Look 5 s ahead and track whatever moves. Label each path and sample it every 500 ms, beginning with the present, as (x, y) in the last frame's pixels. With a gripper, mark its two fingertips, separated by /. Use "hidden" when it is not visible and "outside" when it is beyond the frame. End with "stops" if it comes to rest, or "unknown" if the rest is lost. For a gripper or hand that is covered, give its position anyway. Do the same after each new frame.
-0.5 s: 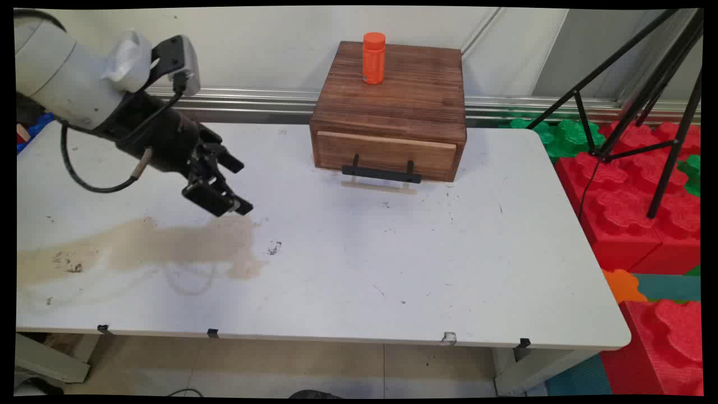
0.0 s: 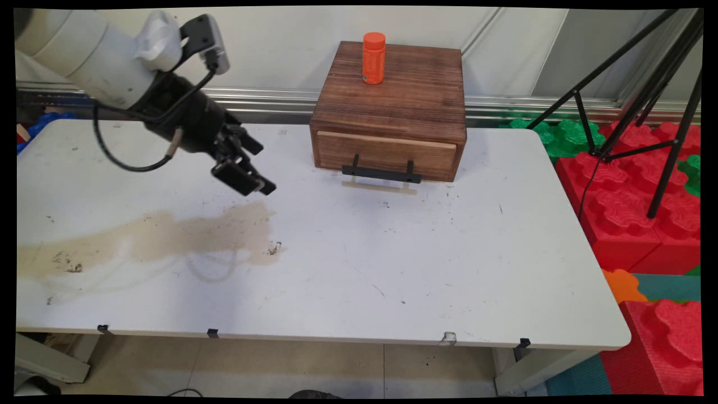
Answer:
black robot gripper: (271, 190)/(260, 150) (298, 180)/(286, 141) (325, 169)/(312, 132) (351, 165)/(337, 128) (366, 171)/(354, 136) (377, 180)/(367, 144) (387, 189)/(377, 153) (395, 199)/(385, 163) (396, 206)/(387, 169) (395, 213)/(386, 174) (393, 220)/(384, 180)

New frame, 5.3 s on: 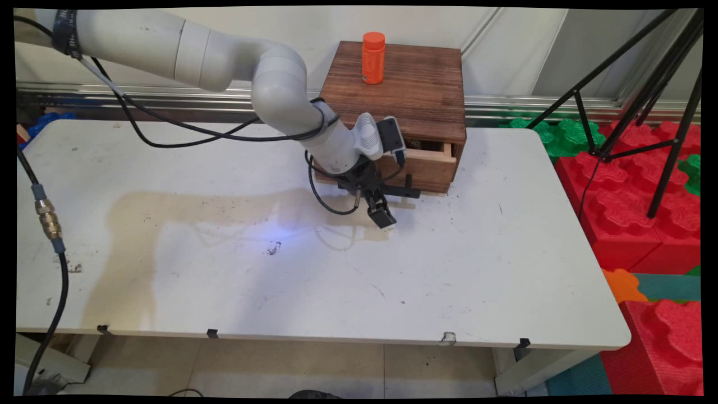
wooden drawer with black handle: (389, 129) (388, 135) (387, 141) (386, 149) (385, 156) (384, 165) (382, 174) (381, 181) (380, 190) (379, 197) (379, 201)
black robot gripper: (392, 224)/(383, 184) (388, 233)/(380, 192) (385, 242)/(378, 200) (381, 253)/(374, 209) (377, 264)/(371, 219) (374, 276)/(367, 229) (372, 290)/(365, 241) (370, 303)/(363, 252) (368, 317)/(361, 265) (364, 328)/(359, 275) (362, 335)/(356, 281)

